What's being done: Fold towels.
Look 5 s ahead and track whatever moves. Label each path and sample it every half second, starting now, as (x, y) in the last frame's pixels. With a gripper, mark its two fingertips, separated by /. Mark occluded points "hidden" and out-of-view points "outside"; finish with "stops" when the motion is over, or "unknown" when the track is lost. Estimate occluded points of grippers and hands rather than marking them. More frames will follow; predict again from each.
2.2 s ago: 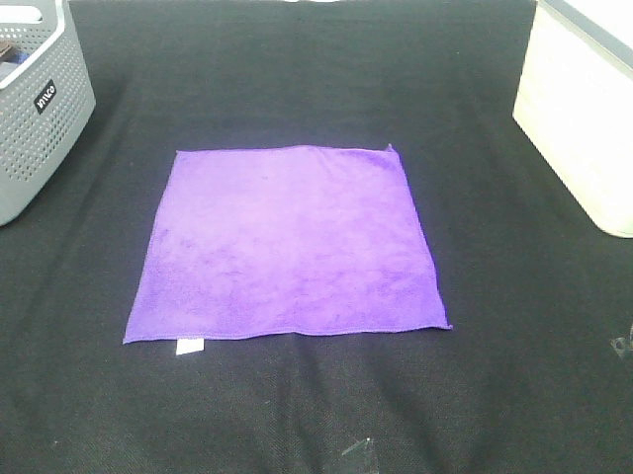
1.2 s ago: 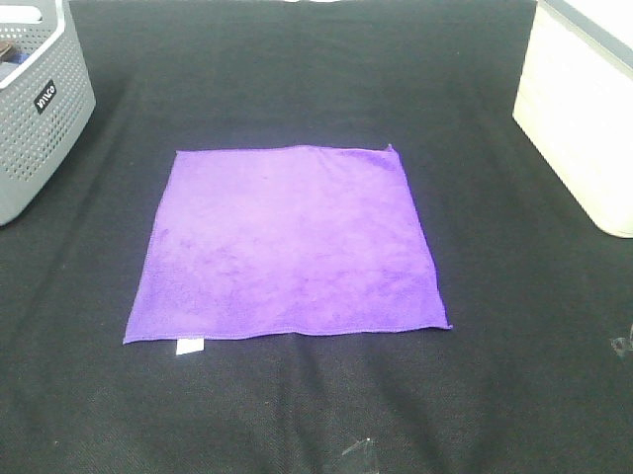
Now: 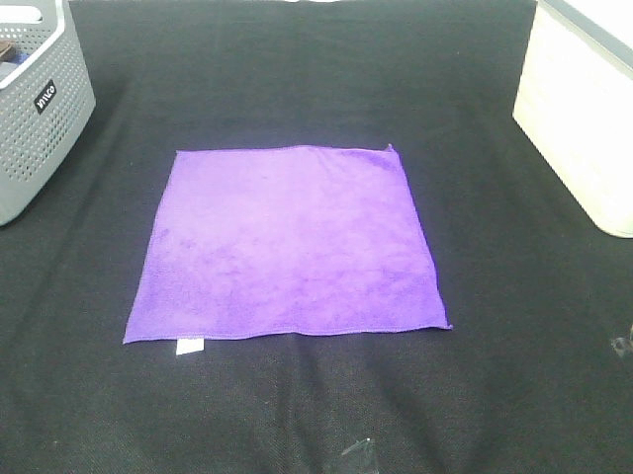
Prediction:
left gripper: outside outside outside outside outside (24, 262)/(0, 287) (56, 257)/(0, 282) (94, 274)/(16, 301) (114, 285)/(35, 312) (123, 288)/(51, 314) (132, 291)/(67, 317)
right gripper: outside outside outside outside outside (518, 250)/(590, 273) (496, 249)/(567, 279) (465, 258)/(526, 287) (453, 265)/(509, 291) (452, 268)/(507, 293) (451, 271)/(504, 294)

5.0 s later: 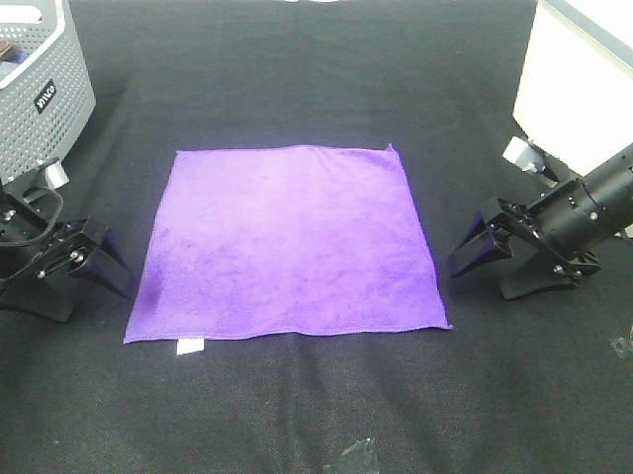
purple towel: (289, 244) (289, 244) (290, 244) (292, 243) (292, 245) (292, 245) (292, 218) (283, 209) stops
left gripper: (132, 291)/(67, 317) (165, 295)/(104, 321) (190, 304)/(143, 326) (196, 322)/(177, 332) (175, 329)/(165, 335) (148, 304)/(139, 310) (162, 229)/(155, 235) (183, 185)/(177, 190) (194, 180)/(188, 185) (202, 176)/(186, 183) (195, 167)/(154, 172)
right gripper: (451, 271)/(504, 294) (424, 277)/(469, 300) (409, 289)/(442, 305) (413, 307)/(433, 313) (424, 318)/(435, 321) (432, 293)/(445, 297) (420, 204)/(430, 209) (403, 172)/(412, 176) (399, 170)/(409, 173) (397, 170)/(413, 175) (400, 158)/(437, 166)

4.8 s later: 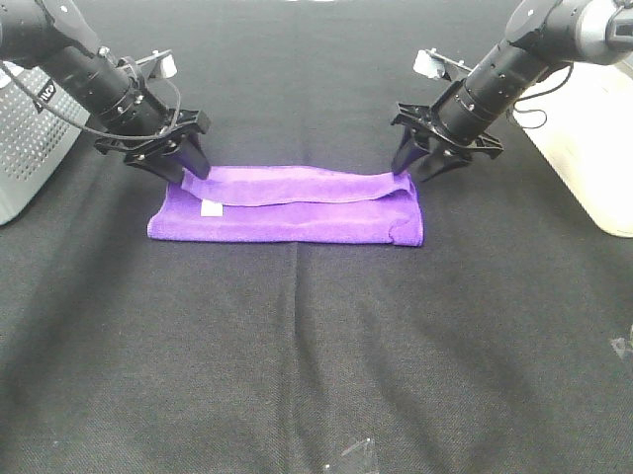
purple towel: (287, 205) (287, 205) (287, 205) (287, 205) (295, 206) (299, 206) (243, 203) (259, 203) (285, 204) (311, 206) (311, 209)
left gripper: (206, 174)/(180, 182) (183, 165)/(128, 169) (172, 189)/(123, 203) (185, 187)/(138, 207) (243, 186)/(193, 200) (231, 200)/(220, 206) (170, 181)/(163, 186) (228, 173)/(211, 182) (304, 169)/(278, 182) (371, 162)/(334, 179) (299, 133)/(256, 140)
right gripper: (396, 171)/(418, 179) (407, 144)/(459, 152) (418, 135)/(473, 144) (419, 134)/(475, 143) (419, 134)/(475, 143) (419, 134)/(475, 143) (447, 116)/(510, 123) (460, 97)/(526, 104) (470, 79)/(538, 85) (480, 61)/(550, 67) (478, 60)/(547, 67)

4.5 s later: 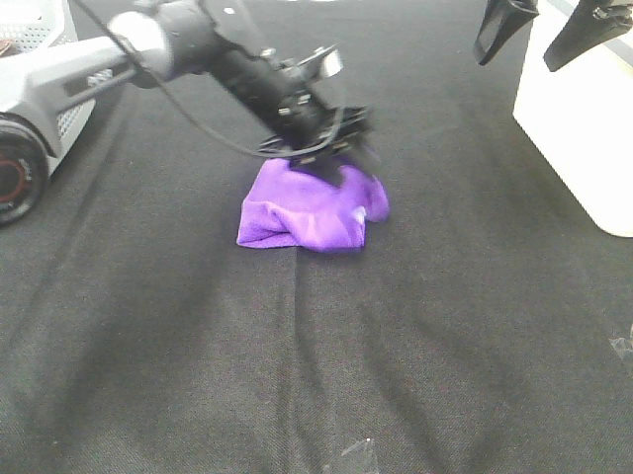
left gripper: (376, 164)/(339, 182) (303, 135)/(261, 142) (231, 107)/(183, 103) outside outside outside outside outside outside outside outside
right gripper: (480, 61)/(550, 67) (478, 60)/(548, 67) (476, 59)/(545, 66) (518, 30)/(597, 31) outside outside outside outside outside outside outside

